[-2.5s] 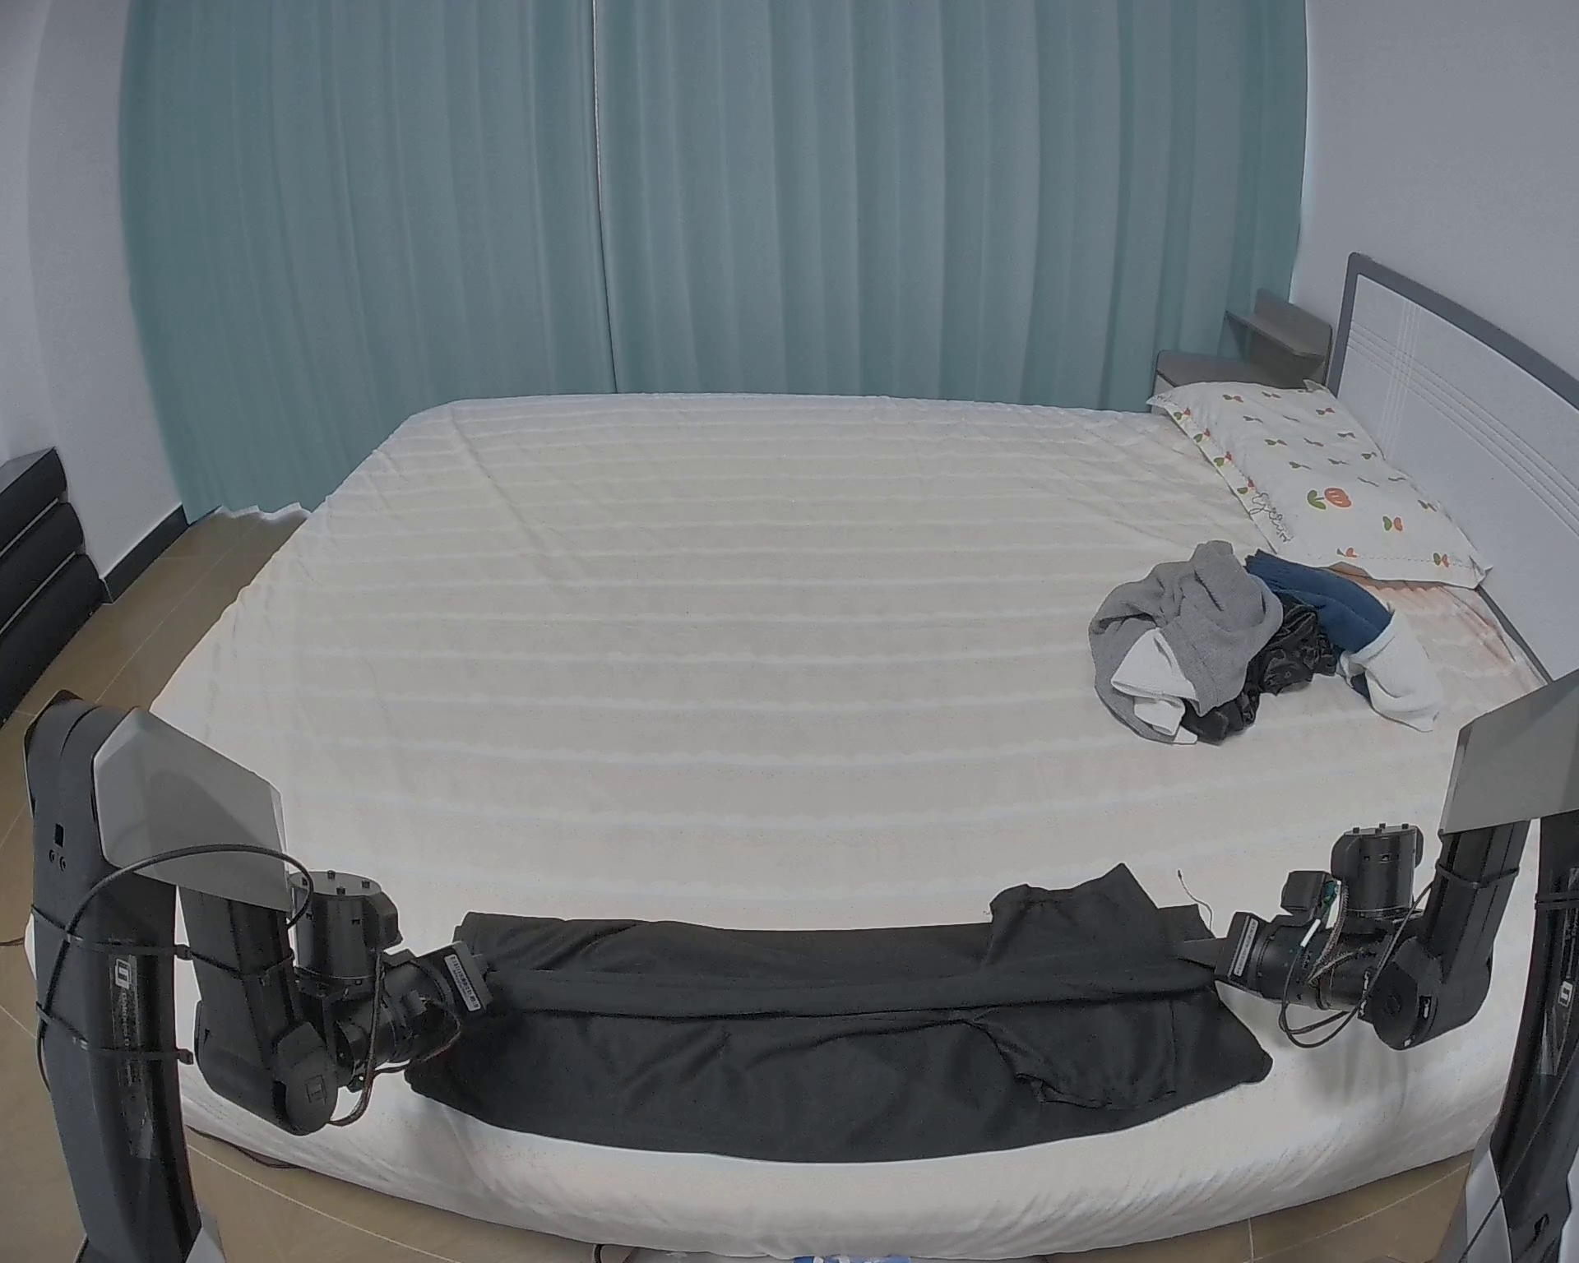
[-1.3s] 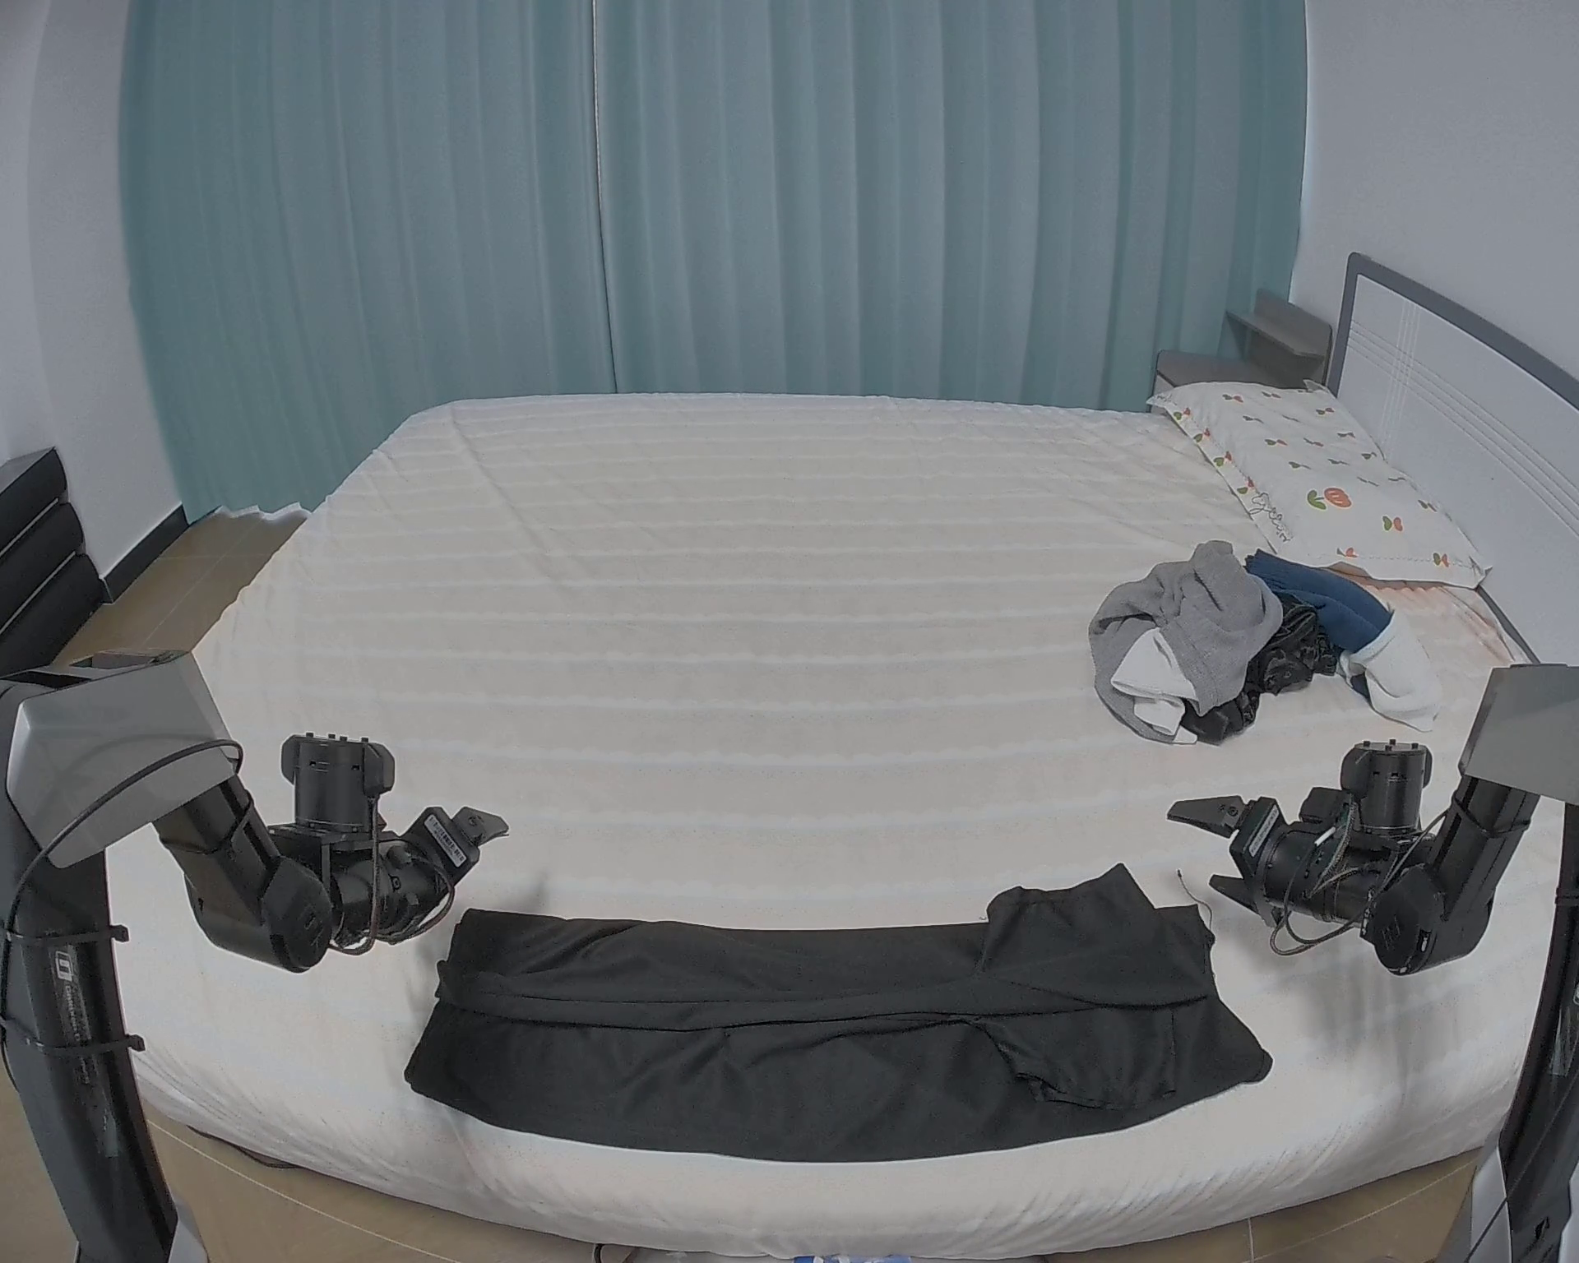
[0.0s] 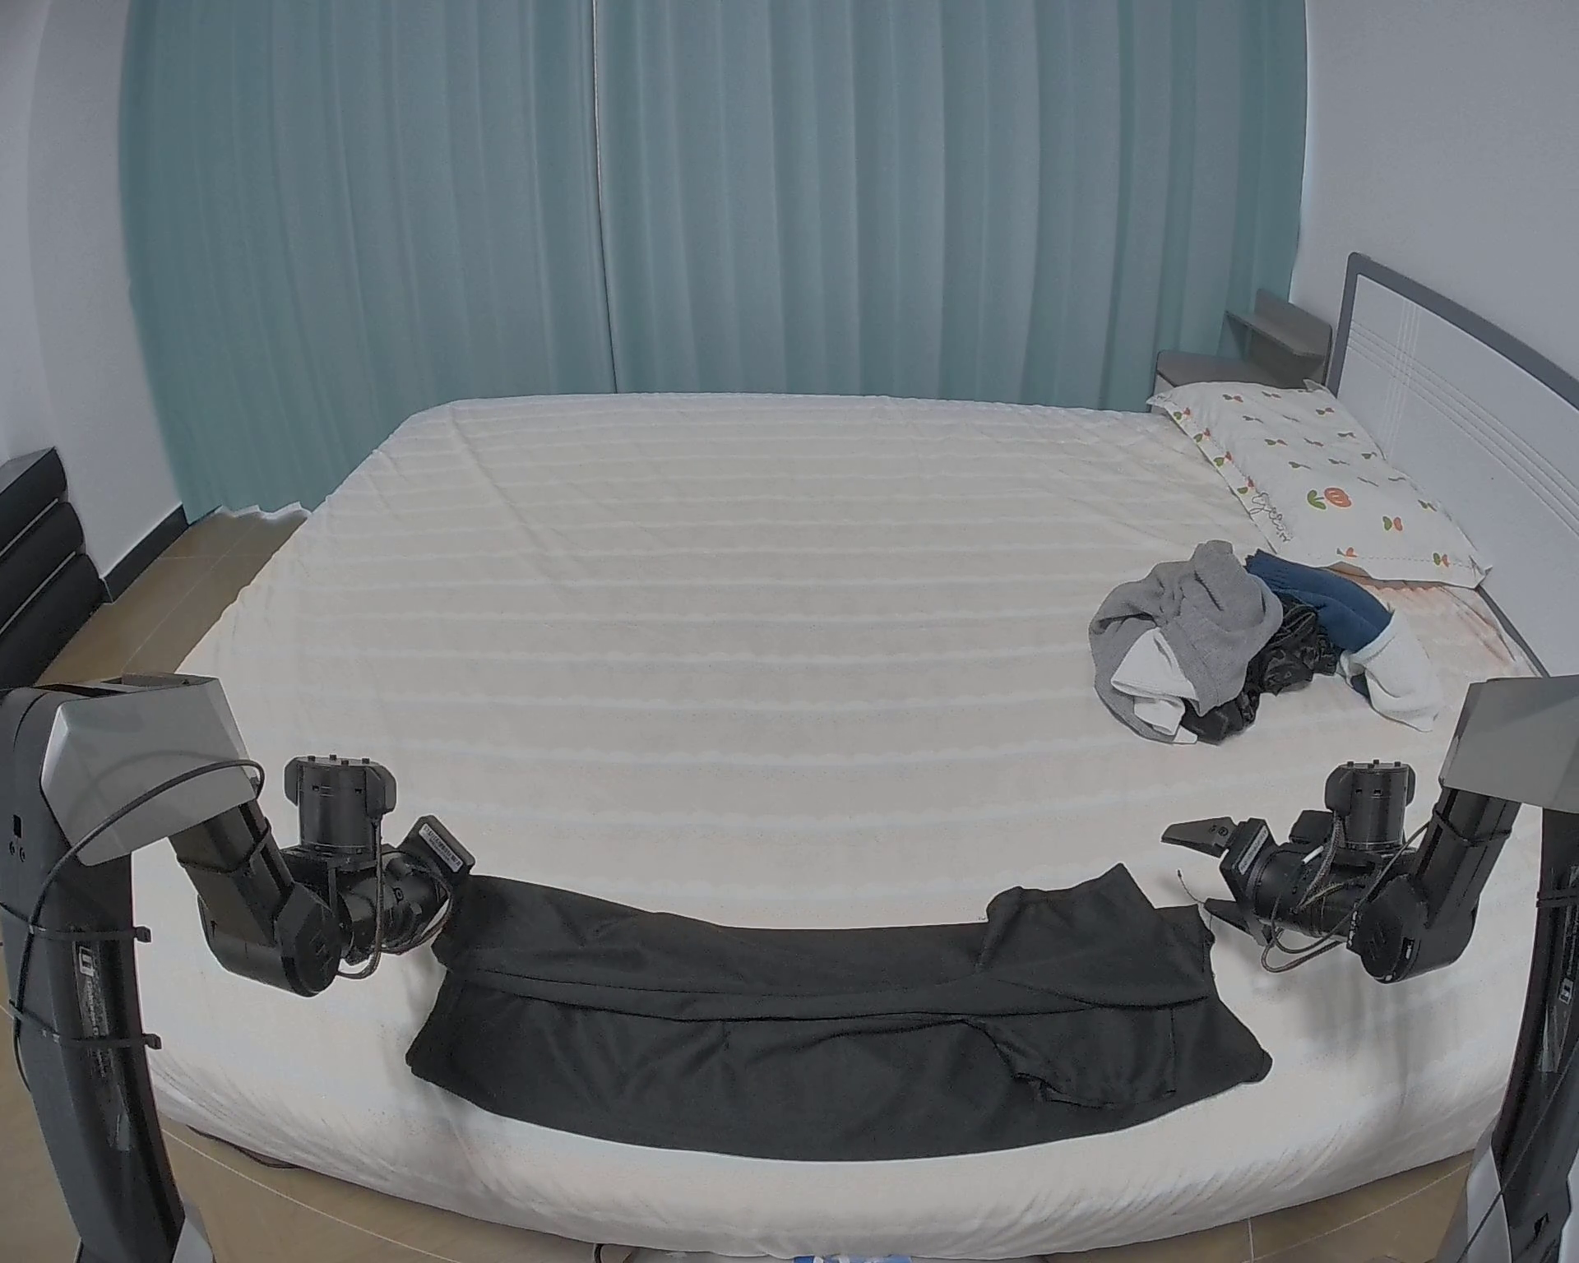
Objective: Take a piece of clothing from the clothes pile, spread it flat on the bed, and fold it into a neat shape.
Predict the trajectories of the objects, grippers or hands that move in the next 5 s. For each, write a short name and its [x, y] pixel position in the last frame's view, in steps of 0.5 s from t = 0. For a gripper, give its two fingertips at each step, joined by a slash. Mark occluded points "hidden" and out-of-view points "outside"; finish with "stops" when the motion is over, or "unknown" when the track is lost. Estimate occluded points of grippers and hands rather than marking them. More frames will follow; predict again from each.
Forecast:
black garment: [844, 1021] [844, 1021] [844, 1021] [844, 1021] [844, 1021] [844, 1020] [844, 1019] [844, 1018] [844, 1000] [844, 945] [844, 928]
robot's left gripper: [460, 868]/[463, 864] [458, 882]/[461, 878] [458, 882]/[461, 878] [458, 882]/[461, 877] [458, 881]/[461, 877] [458, 880]/[461, 876] [458, 881]/[462, 877] [425, 894]/[479, 818] [433, 901]/[487, 830] [436, 948]/[503, 899] [444, 944]/[503, 904]
robot's right gripper: [1174, 824]/[1213, 893] [1175, 814]/[1212, 884] [1178, 834]/[1217, 904] [1165, 857]/[1209, 922] [1184, 887]/[1188, 892] [1199, 870]/[1201, 873] [1192, 857]/[1205, 876] [1208, 790]/[1236, 871] stops

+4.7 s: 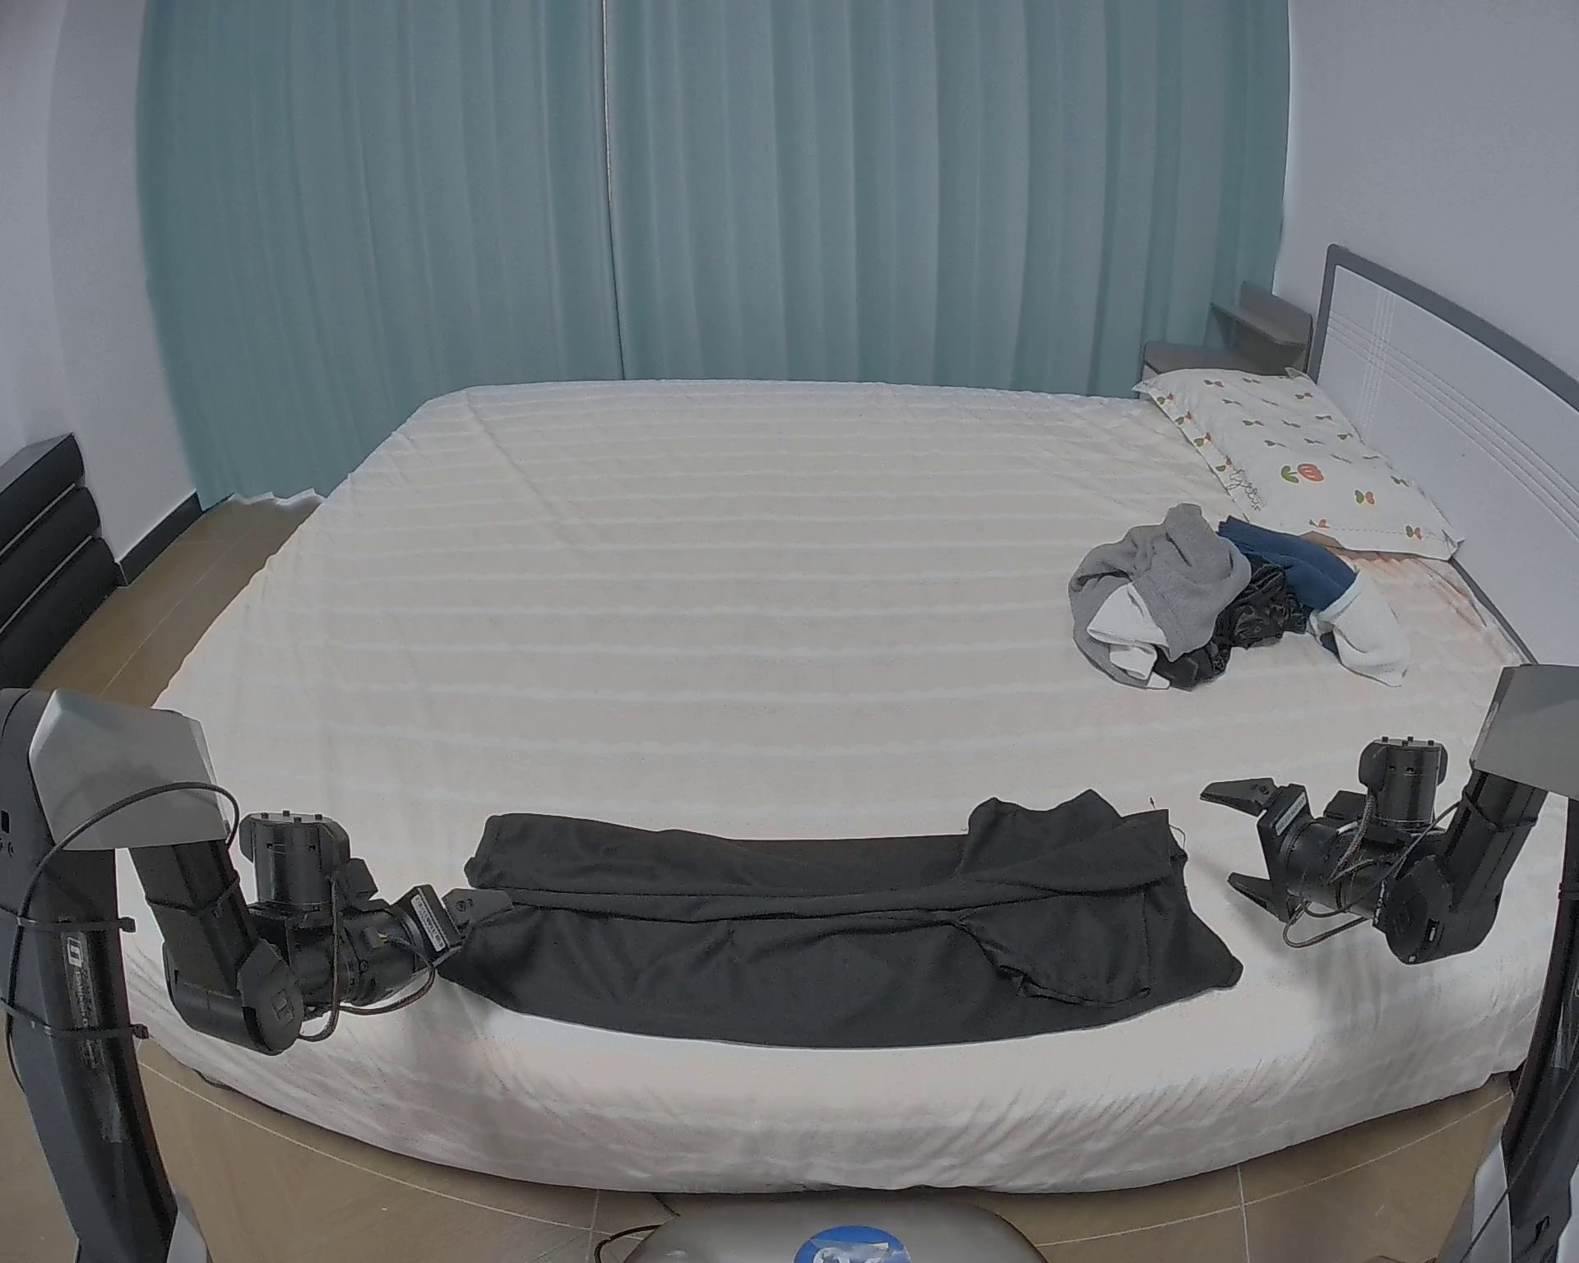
robot's left gripper: [437, 947]/[505, 899] [463, 957]/[477, 950] [446, 980]/[451, 978] [397, 957]/[470, 906] [430, 909]/[495, 833] [458, 912]/[524, 837] [486, 864]/[490, 859] [482, 846]/[486, 841] [475, 776]/[477, 770] [474, 806]/[477, 801] [470, 886]/[474, 883]
robot's right gripper: [1211, 784]/[1236, 867] [1209, 786]/[1234, 869] [1209, 787]/[1233, 869] [1208, 786]/[1233, 869] [1201, 789]/[1226, 871] [1195, 790]/[1223, 872] [1134, 816]/[1178, 897] [1114, 817]/[1153, 874] [1146, 745]/[1147, 750] [1151, 801]/[1153, 805] [1146, 862]/[1149, 866]

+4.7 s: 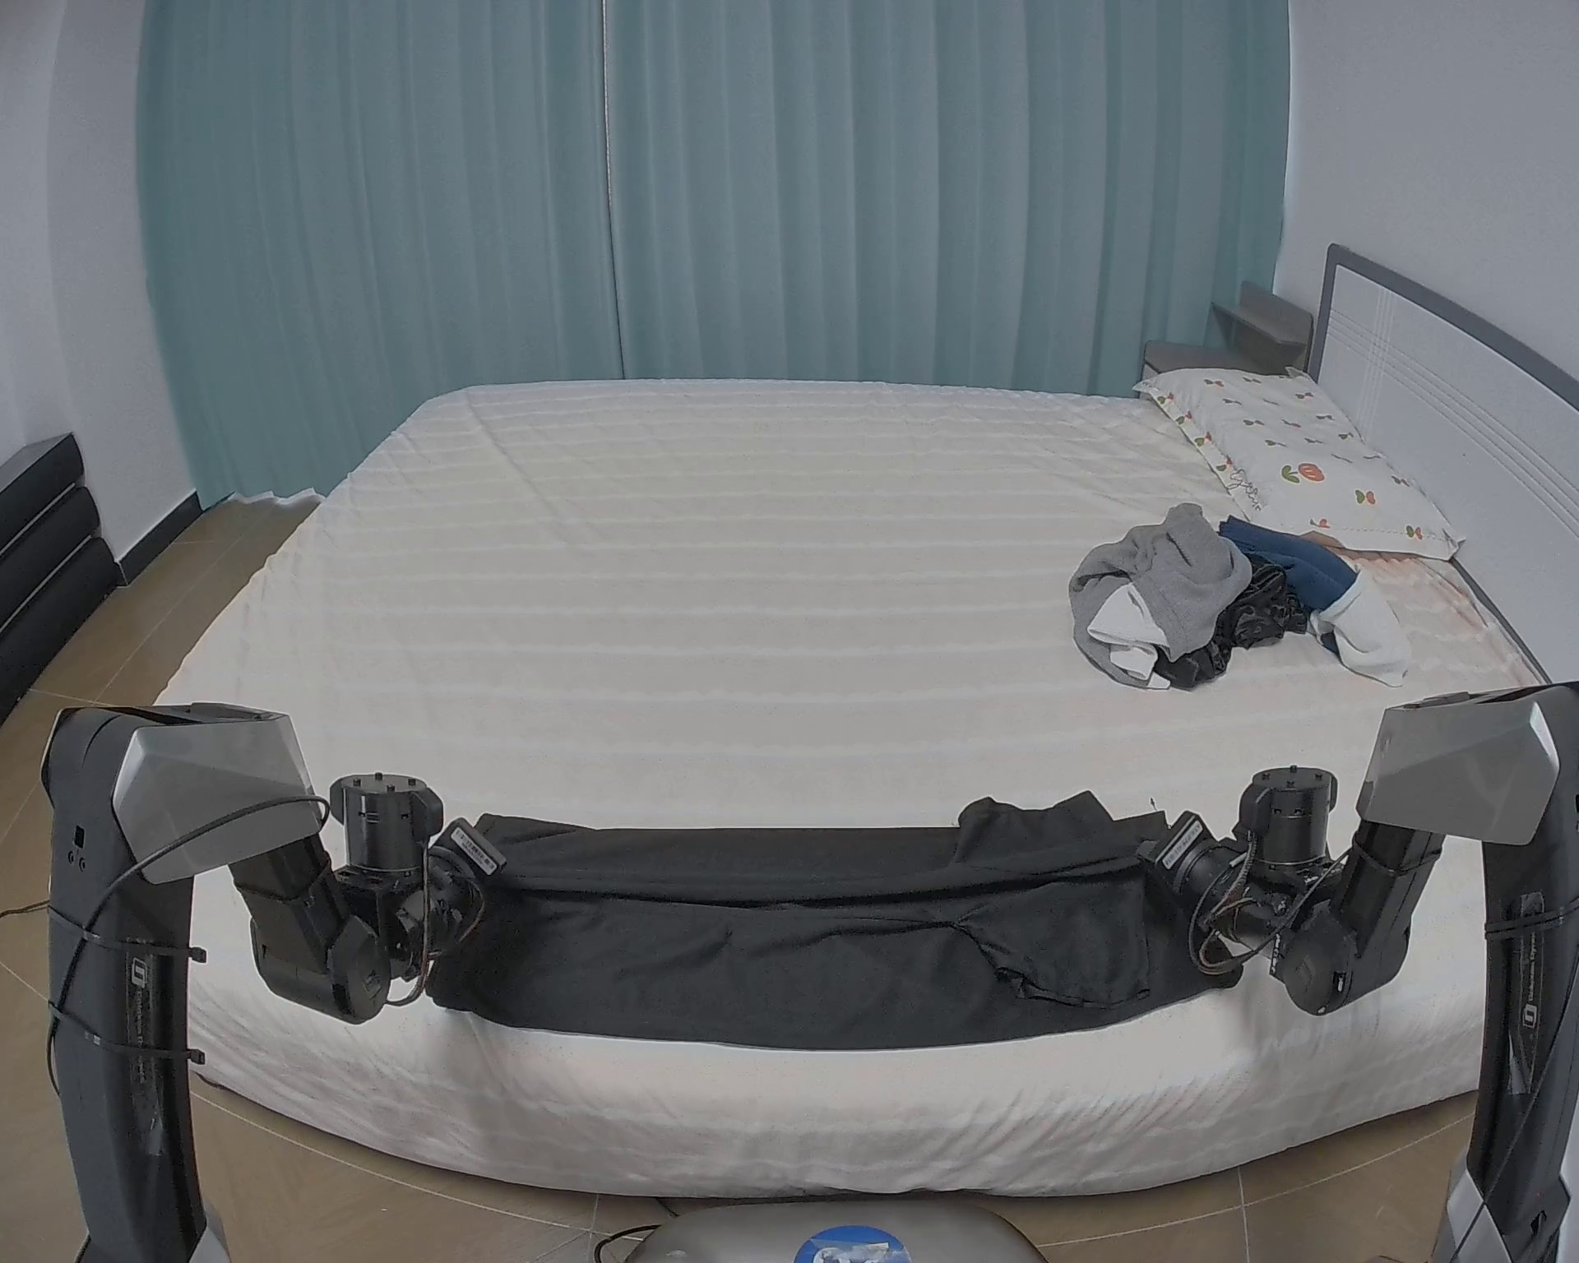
robot's left gripper: [474, 856]/[477, 852] [468, 900]/[481, 889] [441, 909]/[498, 835] [439, 877]/[483, 794] [440, 880]/[485, 797] [440, 881]/[485, 798] [440, 881]/[485, 799] [441, 882]/[486, 799] [440, 882]/[485, 800] [435, 888]/[489, 812] [453, 899]/[527, 848]
robot's right gripper: [1148, 838]/[1151, 842] [1145, 866]/[1150, 871] [1156, 776]/[1202, 845] [1129, 771]/[1172, 836] [1116, 814]/[1131, 834] [1142, 843]/[1145, 846] [1110, 797]/[1156, 856] [1131, 850]/[1135, 855] [1158, 869]/[1161, 872] [1146, 845]/[1193, 893] [1183, 792]/[1220, 856]

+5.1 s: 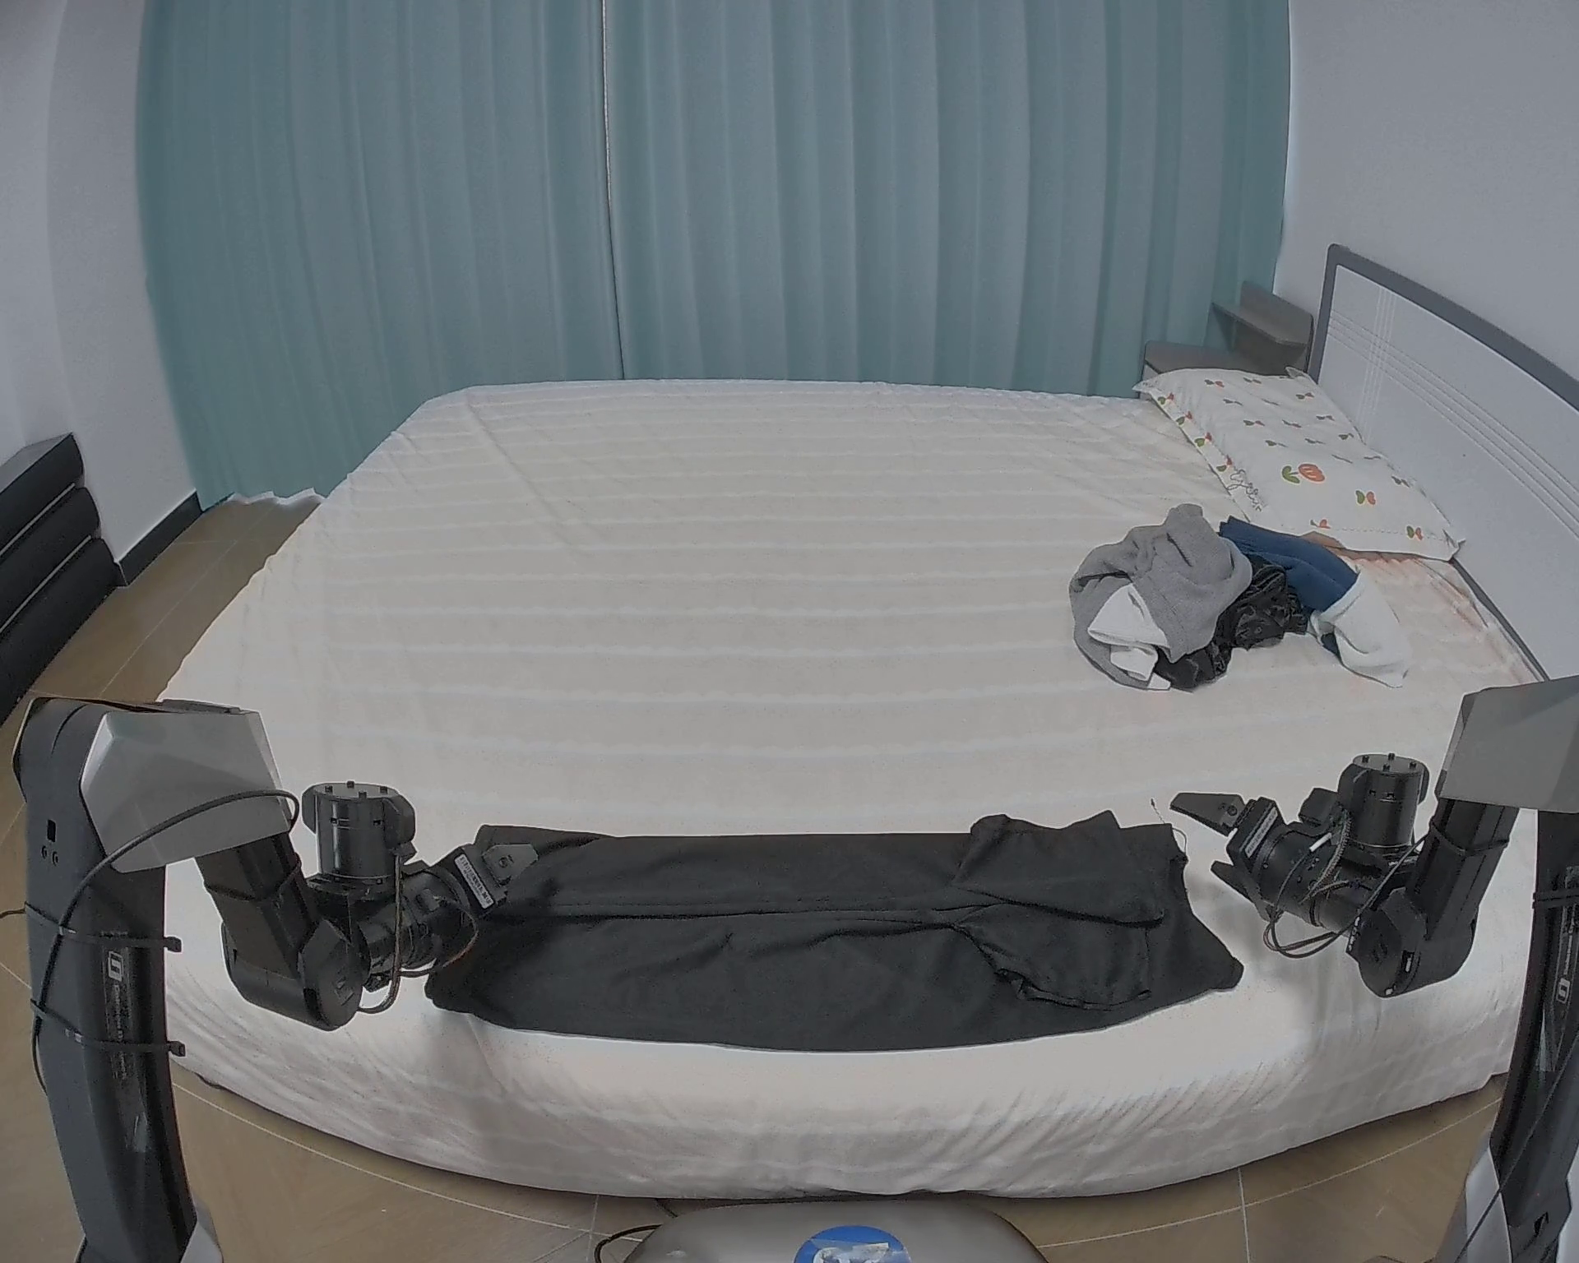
black garment: [836, 935] [836, 935] [836, 935] [836, 935] [836, 935] [833, 936] [832, 937] [825, 937] [813, 936] [802, 935] [793, 925]
robot's left gripper: [456, 902]/[529, 852] [457, 913]/[535, 867] [460, 921]/[539, 879] [461, 923]/[541, 881] [493, 902]/[500, 898] [470, 888]/[477, 883] [458, 905]/[538, 861] [468, 895]/[541, 858] [494, 878]/[500, 875] [449, 852]/[456, 848] [399, 816]/[405, 812]

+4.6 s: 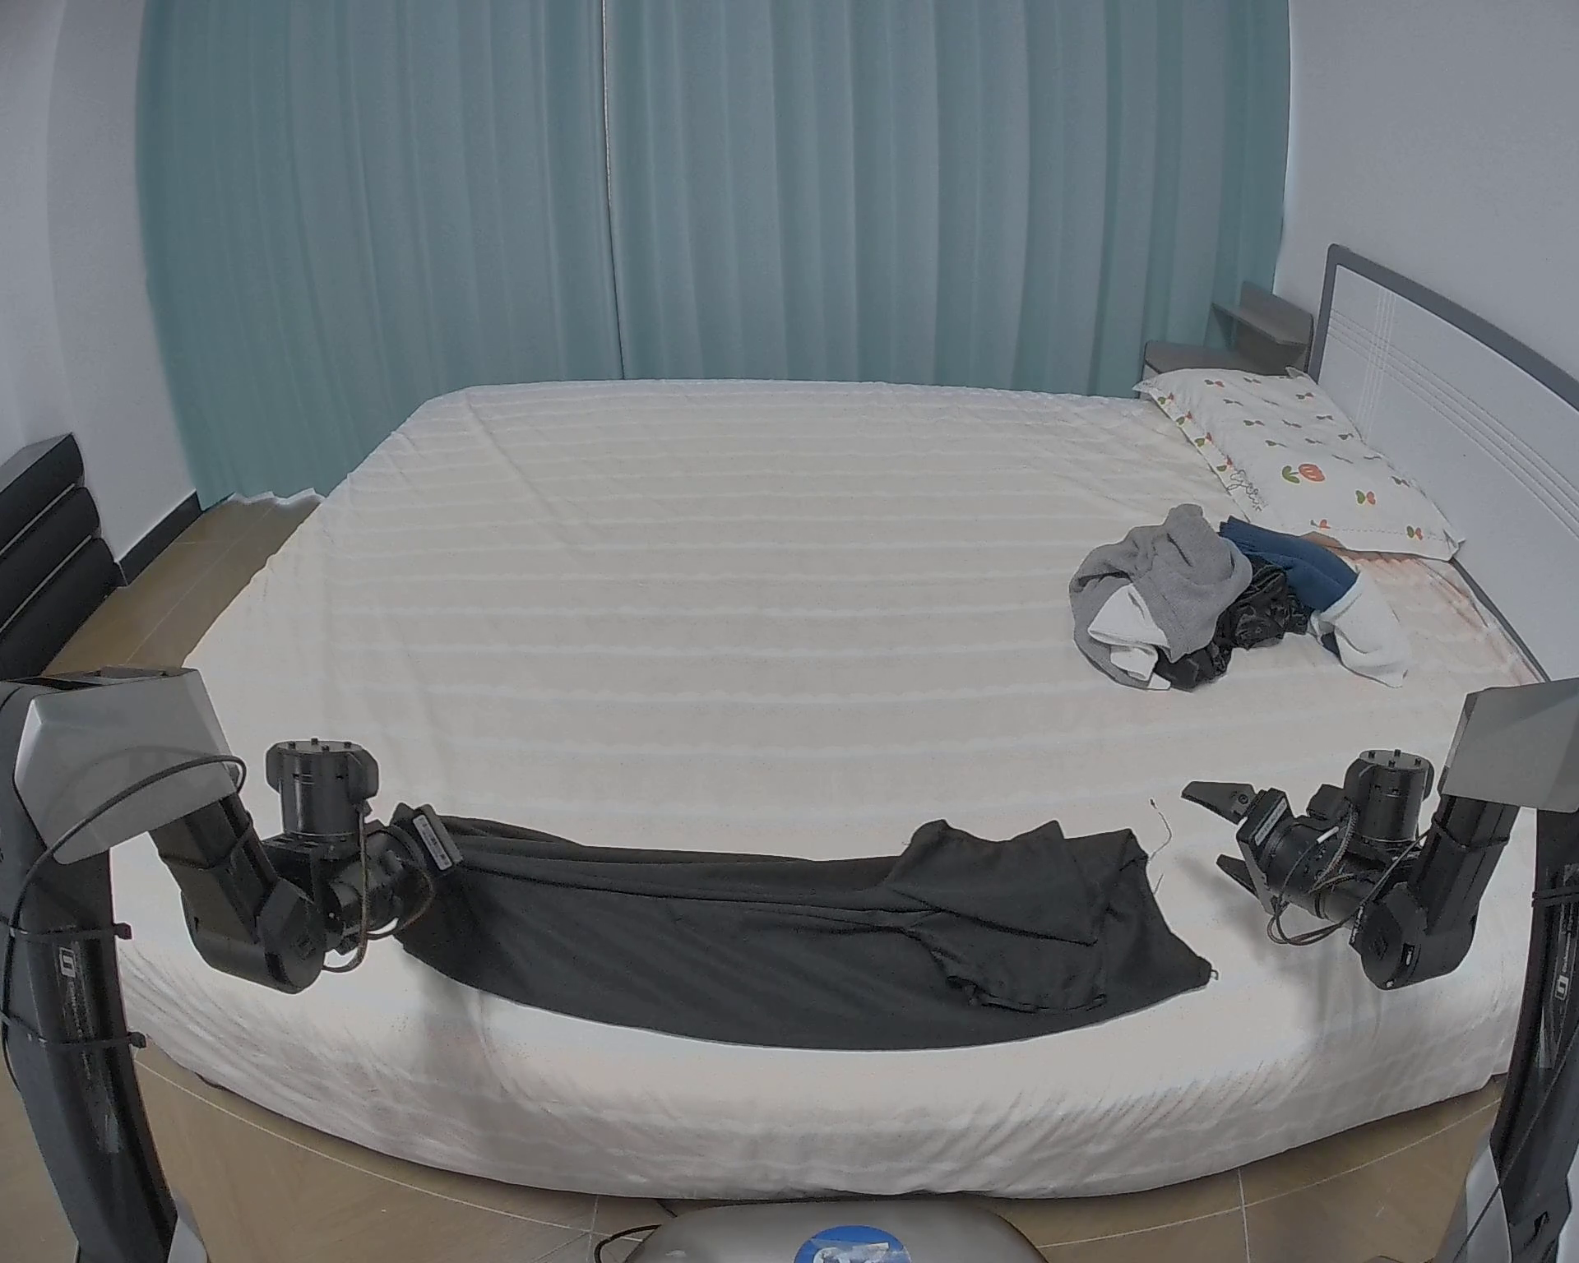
black garment: [799, 935] [792, 923] [785, 910] [777, 898] [751, 901] [718, 905] [656, 908] [656, 918] [656, 923] [680, 926] [763, 929]
robot's left gripper: [430, 841]/[436, 838] [409, 817]/[415, 813] [432, 822]/[438, 818] [483, 790]/[489, 785] [569, 778]/[577, 774] [712, 774]/[721, 770] [748, 814]/[757, 810] [706, 854]/[813, 794] [603, 874]/[686, 794] [532, 870]/[581, 774] [491, 890]/[532, 793]
robot's right gripper: [1193, 781]/[1225, 850] [1192, 781]/[1223, 850] [1190, 782]/[1221, 850] [1188, 786]/[1220, 854] [1184, 786]/[1217, 854] [1178, 789]/[1211, 857] [1174, 791]/[1207, 858] [1173, 792]/[1206, 859] [1167, 797]/[1201, 864] [1143, 808]/[1179, 874] [1109, 810]/[1148, 874]

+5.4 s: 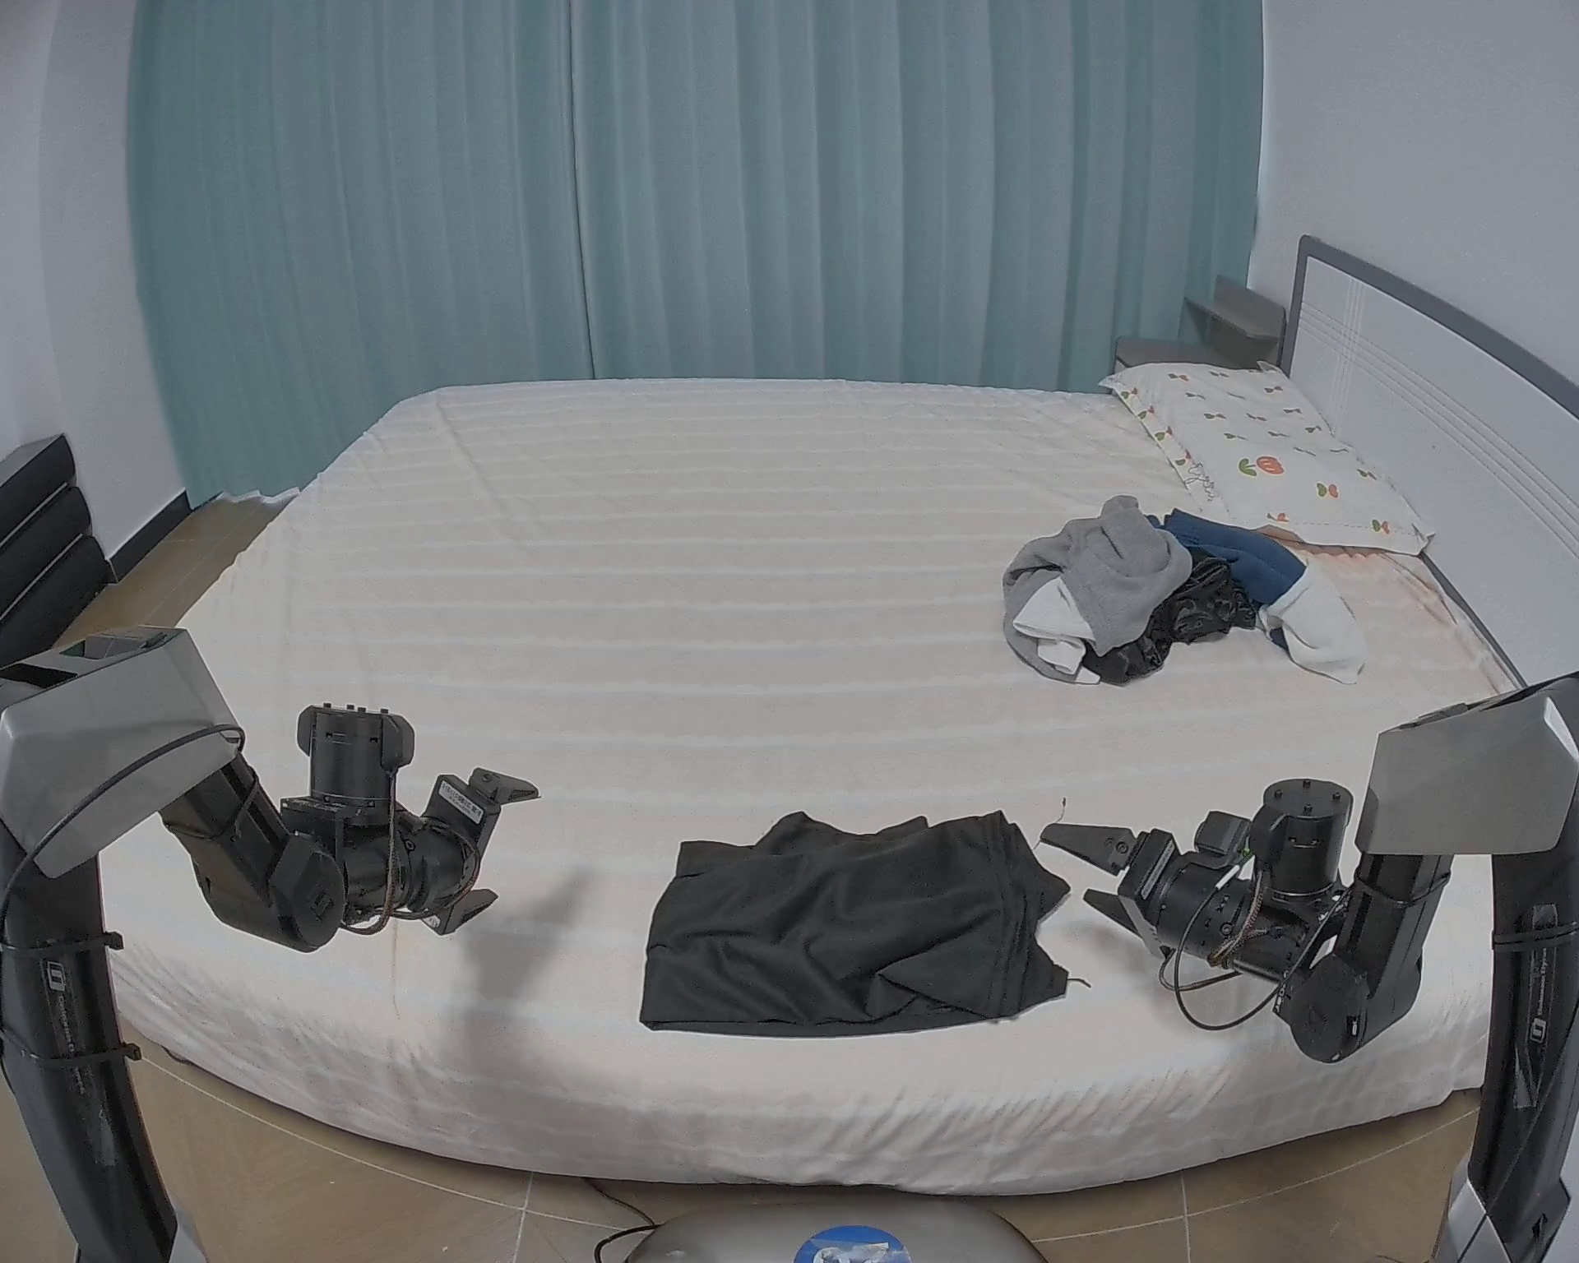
black garment: [854, 930] [896, 932] [918, 937] [921, 938] [923, 939] [927, 947] [932, 966] stops
robot's right gripper: [1050, 822]/[1090, 884] [1032, 894]/[1083, 941] [1034, 942]/[1094, 977] [1063, 979]/[1071, 983] [1118, 959]/[1122, 960] [1100, 934]/[1156, 959] [1088, 816]/[1138, 864] [1054, 814]/[1108, 859] [1079, 848]/[1082, 851] [1097, 831]/[1100, 833] [1089, 813]/[1117, 839]

